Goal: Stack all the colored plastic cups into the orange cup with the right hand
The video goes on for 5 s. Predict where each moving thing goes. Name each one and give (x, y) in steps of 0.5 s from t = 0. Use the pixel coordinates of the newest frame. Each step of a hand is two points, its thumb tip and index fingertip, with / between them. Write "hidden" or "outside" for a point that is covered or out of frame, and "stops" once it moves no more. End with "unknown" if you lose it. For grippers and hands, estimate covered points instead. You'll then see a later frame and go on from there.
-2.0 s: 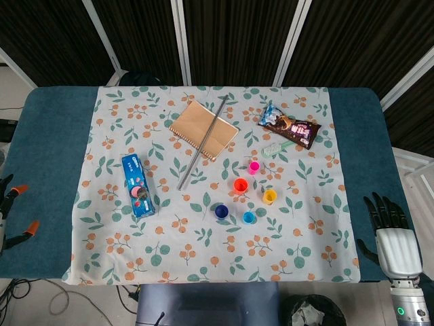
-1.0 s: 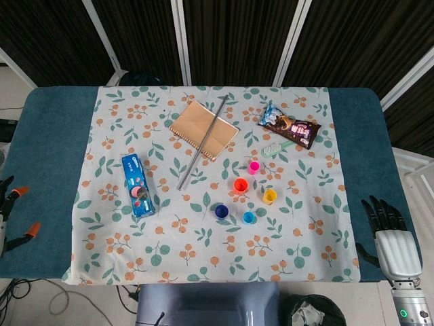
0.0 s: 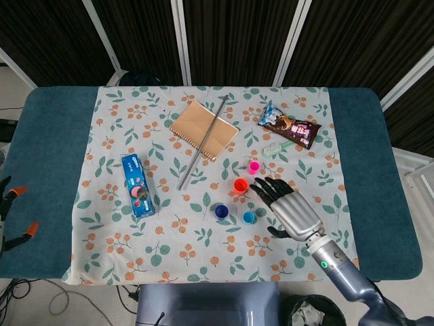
dark blue plastic cup: (222, 212) (222, 212) (222, 212) (222, 212) (222, 212) (222, 212) (222, 210) (224, 196) (243, 179) (242, 181) (241, 184)
right five-fingered robot hand: (268, 228)/(250, 185) (230, 225)/(213, 193) (217, 219)/(205, 194) (219, 220)/(210, 199) (224, 220)/(215, 201) (225, 220)/(218, 204) (225, 217)/(219, 202) (227, 204)/(222, 188) (245, 187)/(241, 171) (244, 188)/(240, 173) (247, 194)/(236, 162)

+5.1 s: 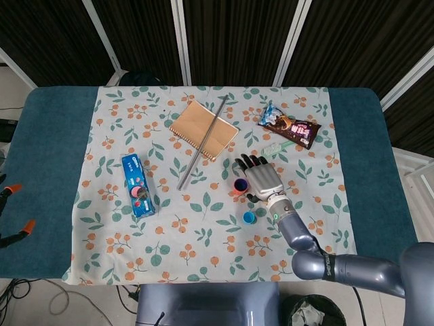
yellow plastic cup: hidden (269, 196) (269, 196) (269, 196) (268, 196) (265, 190) (248, 177) (243, 181) (245, 183) (242, 185) (242, 185)
right five-fingered robot hand: (248, 196)/(235, 160) (262, 200)/(252, 173) (271, 204)/(265, 186) (273, 203)/(269, 188) (270, 202)/(267, 187) (267, 197)/(263, 181) (250, 184)/(246, 168) (245, 187)/(241, 172) (248, 190)/(243, 175) (248, 196)/(237, 160) (248, 208)/(239, 184)

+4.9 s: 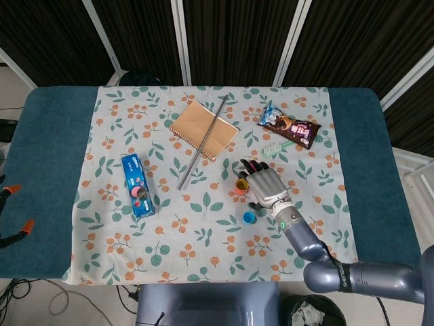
light blue plastic cup: (249, 217) (249, 217) (249, 217) (249, 217) (249, 217) (249, 217) (249, 217) (249, 217) (247, 206) (248, 190) (247, 182)
right five-fingered robot hand: (249, 204)/(239, 177) (247, 222)/(239, 203) (250, 223)/(244, 206) (252, 223)/(247, 208) (253, 224)/(247, 208) (251, 224)/(246, 209) (250, 224)/(246, 210) (250, 224)/(246, 210) (248, 212)/(245, 198) (249, 196)/(246, 182) (248, 188)/(246, 173)

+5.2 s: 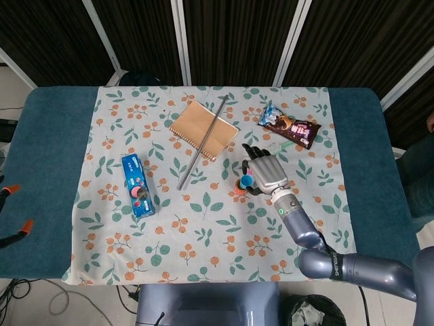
right five-fingered robot hand: (248, 187)/(245, 173) (249, 190)/(244, 172) (253, 184)/(244, 157) (257, 177)/(251, 157) (256, 176)/(252, 159) (254, 175)/(251, 159) (253, 174)/(251, 161) stops

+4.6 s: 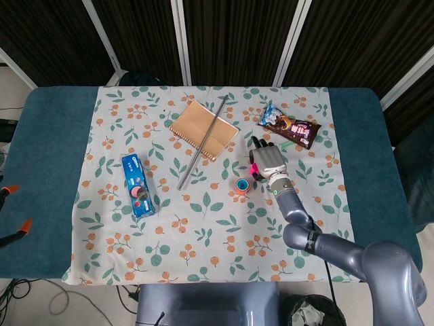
pink plastic cup: (254, 168) (254, 168) (254, 168) (255, 168) (251, 168) (243, 175) (240, 180) (243, 182) stops
right five-fingered robot hand: (254, 174)/(252, 162) (253, 175)/(251, 163) (253, 175)/(251, 163) (254, 174)/(252, 162) (251, 175)/(248, 163) (243, 182)/(239, 170) (239, 187)/(236, 175) (244, 188)/(241, 176) (246, 190)/(242, 177) (250, 195)/(233, 159) (304, 201)/(297, 156)

